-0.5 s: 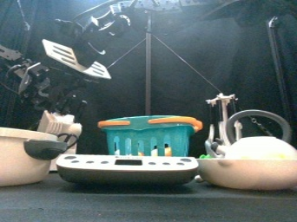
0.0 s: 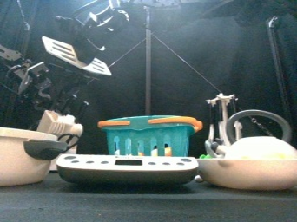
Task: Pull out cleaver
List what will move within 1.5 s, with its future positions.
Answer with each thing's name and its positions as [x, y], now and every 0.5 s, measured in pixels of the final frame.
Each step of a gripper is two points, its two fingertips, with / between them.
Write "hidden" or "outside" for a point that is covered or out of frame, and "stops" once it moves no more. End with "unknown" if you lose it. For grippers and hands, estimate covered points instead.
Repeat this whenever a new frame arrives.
toy cleaver with cream blade and black handle: [53, 115] [53, 113] [60, 102] [66, 92]
robot's right gripper: [54, 86]/[67, 89] [56, 81]/[68, 84] [65, 70]/[76, 74] [69, 62]/[79, 67]

